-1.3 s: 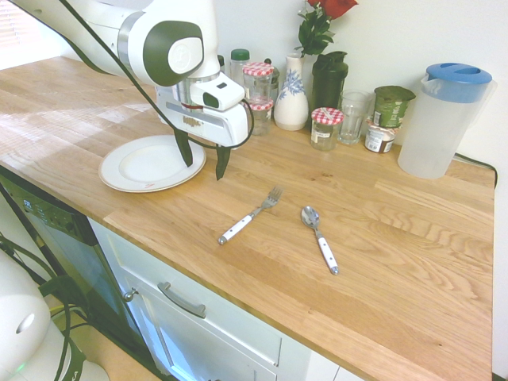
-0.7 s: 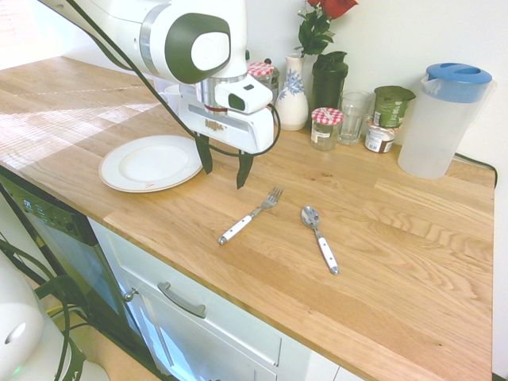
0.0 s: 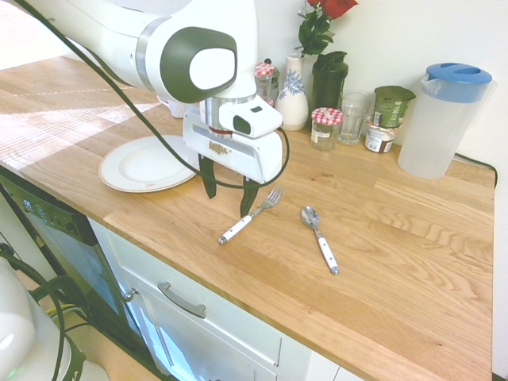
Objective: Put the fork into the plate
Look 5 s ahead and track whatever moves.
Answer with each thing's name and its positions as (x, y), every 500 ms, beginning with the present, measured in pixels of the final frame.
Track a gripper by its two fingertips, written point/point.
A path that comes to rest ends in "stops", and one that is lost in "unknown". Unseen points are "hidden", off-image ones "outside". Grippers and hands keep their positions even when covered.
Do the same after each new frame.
fork with white handle: (251, 216) (251, 216) (251, 216) (251, 215) (251, 206) (251, 197) (244, 178) (196, 152) (161, 155) (153, 160) (153, 160)
gripper: (247, 213)/(218, 195) (250, 230)/(222, 210) (251, 234)/(224, 214) (244, 232)/(227, 220) (239, 229)/(231, 223) (236, 226)/(233, 223) (236, 191)/(233, 189) (186, 160)/(183, 159) (150, 160)/(148, 159) (147, 168)/(144, 167) (148, 167)/(144, 166)

